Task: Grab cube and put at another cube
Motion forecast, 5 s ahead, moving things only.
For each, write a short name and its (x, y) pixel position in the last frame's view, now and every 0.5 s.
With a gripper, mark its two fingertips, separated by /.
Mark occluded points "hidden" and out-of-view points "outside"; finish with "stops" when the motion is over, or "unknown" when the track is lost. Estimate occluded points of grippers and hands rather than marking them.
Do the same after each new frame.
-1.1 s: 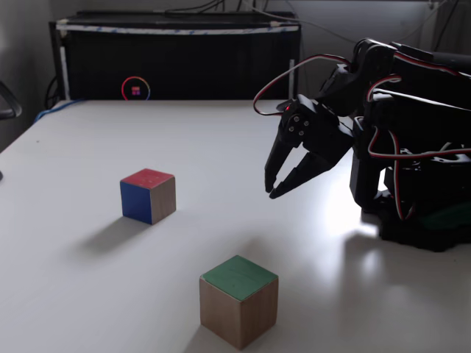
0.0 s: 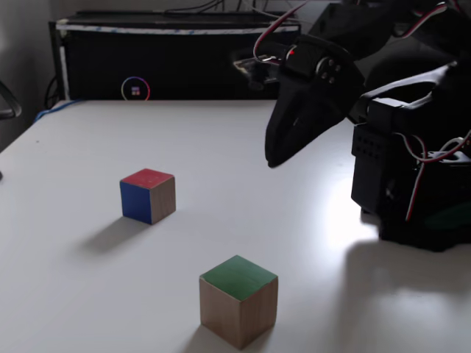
wooden cube with green top: (239, 301) (239, 301) (239, 301) (239, 301) (239, 301) (237, 298) (235, 296) (171, 184) (174, 115) (177, 132) (161, 138)
gripper: (271, 165)/(271, 165) (269, 205)/(242, 200) (258, 247)/(222, 260) (266, 267)/(231, 287) (259, 274)/(220, 294) (249, 299)/(207, 326) (244, 294)/(211, 309) (188, 193)/(147, 185) (188, 128)/(153, 113) (191, 145)/(157, 134) (176, 142)/(142, 132)

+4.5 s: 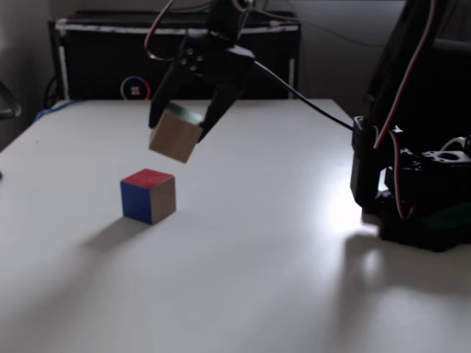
wooden cube with green top: (177, 132) (161, 138) (152, 144) (153, 149) (155, 155) (152, 159) stops
gripper: (191, 145)/(157, 134) (176, 142)/(142, 132) (168, 154)/(133, 147) (172, 161)/(137, 156) (172, 164)/(138, 159) (172, 164)/(129, 157) (183, 142)/(133, 129) (222, 105)/(186, 63) (239, 172)/(234, 167) (268, 203)/(267, 203) (274, 204)/(274, 204)

